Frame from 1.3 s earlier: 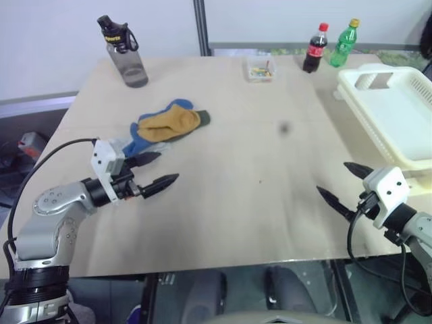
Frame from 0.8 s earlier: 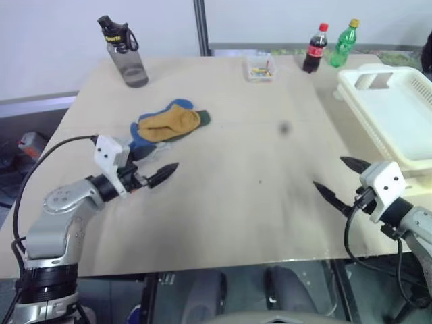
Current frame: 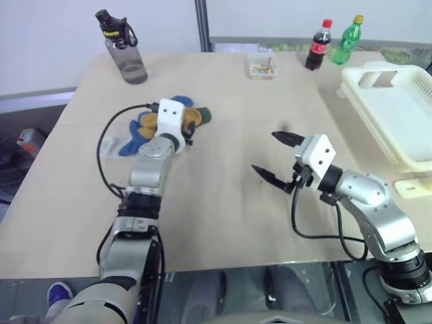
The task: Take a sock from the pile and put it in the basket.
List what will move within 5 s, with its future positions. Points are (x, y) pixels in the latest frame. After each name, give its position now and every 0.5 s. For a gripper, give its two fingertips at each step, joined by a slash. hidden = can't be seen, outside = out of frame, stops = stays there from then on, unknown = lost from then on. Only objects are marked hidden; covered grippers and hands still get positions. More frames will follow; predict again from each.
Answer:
mustard yellow sock: (170, 122) (170, 122) (170, 122) (170, 122) (170, 122) (170, 122) (163, 124) (251, 171) (287, 188) (284, 186) (276, 191)
left gripper: (171, 117)/(194, 122) (173, 116)/(193, 120) (174, 115)/(193, 119) (176, 114)/(194, 117) (178, 114)/(193, 117) (177, 117)/(187, 119) (188, 124)/(193, 126) (273, 167)/(277, 170) (269, 171)/(276, 178) (252, 173)/(257, 178) (246, 185)/(252, 190)
right gripper: (271, 133)/(250, 164) (272, 133)/(252, 164) (274, 134)/(253, 164) (275, 134)/(254, 164) (276, 133)/(254, 163) (277, 134)/(255, 163) (284, 135)/(261, 164) (310, 157)/(286, 183) (319, 174)/(293, 193) (310, 188)/(296, 196) (301, 191)/(293, 202)

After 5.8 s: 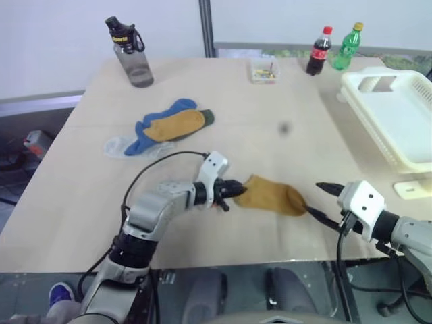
mustard yellow sock: (271, 196) (263, 195) (254, 196) (248, 196) (271, 201) (289, 205) stops
mustard yellow sock: (172, 125) (172, 125) (172, 125) (172, 125) (172, 125) (172, 125) (172, 125) (172, 125) (172, 125) (172, 125) (189, 140)
left gripper: (245, 186)/(248, 189) (248, 181)/(253, 186) (255, 176)/(263, 184) (243, 166)/(252, 180) (249, 182)/(255, 190) (241, 184)/(246, 187) (181, 140)/(195, 140) (158, 135)/(170, 130) (160, 133)/(168, 131) (162, 133)/(165, 133) (176, 146)/(180, 146)
right gripper: (315, 184)/(303, 205) (314, 183)/(299, 202) (313, 183)/(296, 199) (302, 179)/(283, 192) (311, 192)/(299, 200) (318, 194)/(310, 200) (312, 159)/(298, 173) (292, 140)/(278, 158) (293, 142)/(279, 159) (295, 142)/(281, 159) (294, 153)/(281, 170)

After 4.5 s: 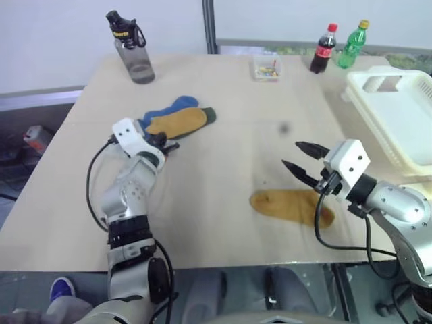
mustard yellow sock: (172, 125) (189, 140) (206, 156) (219, 168) (211, 136) (212, 107) (261, 159) (267, 163) (275, 168) (283, 179) (288, 192)
left gripper: (162, 133)/(165, 133) (176, 146)/(180, 146) (191, 159)/(194, 160) (201, 166)/(205, 168) (207, 133)/(211, 136) (233, 113)/(237, 116) (282, 166)/(290, 170) (243, 139)/(254, 147) (252, 149)/(257, 153) (259, 163)/(263, 167) (262, 180)/(270, 185)
right gripper: (295, 142)/(281, 159) (294, 153)/(281, 170) (292, 164)/(280, 181) (291, 173)/(280, 189) (294, 171)/(283, 188) (300, 170)/(287, 186) (306, 172)/(293, 183) (288, 164)/(283, 167) (299, 173)/(294, 176) (310, 182)/(306, 185) (316, 190)/(312, 193)

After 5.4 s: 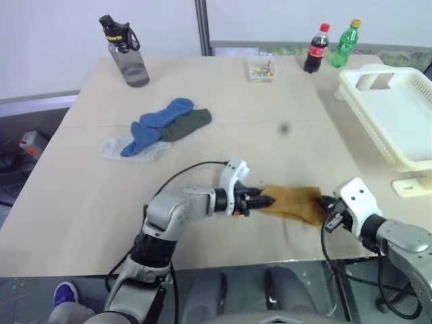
mustard yellow sock: (291, 206) (291, 206) (291, 206) (298, 208) (303, 210) (302, 210) (306, 214) (305, 218) (308, 220) (307, 220) (301, 218)
mustard yellow sock: (292, 202) (292, 204) (292, 204) (298, 206) (303, 208) (302, 208) (306, 213) (305, 217) (308, 219) (307, 218) (304, 216)
left gripper: (265, 193)/(275, 200) (238, 177)/(249, 188) (261, 189)/(263, 194) (288, 207)/(290, 210) (312, 201)/(314, 204) (311, 197)/(314, 200) (317, 218)/(320, 221) (291, 218)/(294, 225) (271, 203)/(272, 222) (257, 193)/(260, 215) (252, 192)/(255, 215)
right gripper: (321, 196)/(317, 200) (324, 187)/(317, 195) (304, 203)/(300, 205) (305, 208)/(301, 211) (307, 215)/(304, 218) (305, 217)/(301, 220) (319, 217)/(309, 227) (336, 205)/(315, 226) (316, 185)/(295, 202) (311, 188)/(291, 205) (309, 192)/(289, 219)

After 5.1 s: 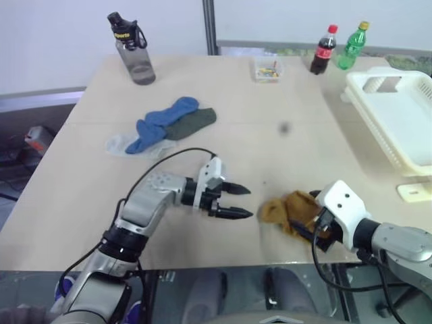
mustard yellow sock: (300, 218) (297, 219) (297, 219) (292, 219) (292, 219) (301, 218) (308, 231) (311, 239) (309, 236) (306, 233) (314, 210)
mustard yellow sock: (304, 215) (304, 217) (304, 217) (292, 217) (292, 217) (301, 217) (308, 229) (311, 238) (309, 235) (306, 233) (314, 209)
left gripper: (251, 192)/(254, 215) (250, 211)/(252, 229) (250, 205)/(257, 220) (248, 206)/(255, 221) (257, 215)/(262, 224) (290, 199)/(292, 202) (313, 207)/(316, 211) (321, 213)/(322, 220) (295, 206)/(295, 221) (270, 199)/(267, 222) (266, 181)/(266, 207)
right gripper: (308, 192)/(289, 222) (314, 192)/(292, 221) (329, 216)/(326, 221) (289, 208)/(286, 211) (308, 220)/(304, 223) (305, 220)/(302, 223) (310, 229)/(306, 232) (313, 235)/(308, 237) (309, 232)/(305, 235) (306, 230)/(301, 232) (314, 205)/(310, 208)

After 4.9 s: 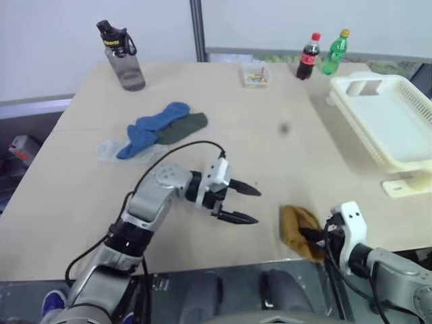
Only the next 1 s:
mustard yellow sock: (303, 233) (360, 117) (412, 122)
mustard yellow sock: (303, 232) (360, 117) (412, 121)
left gripper: (262, 194)/(259, 221) (283, 130)/(294, 152) (300, 99)/(319, 117)
right gripper: (302, 227)/(298, 230) (362, 116)/(358, 119) (416, 117)/(410, 126)

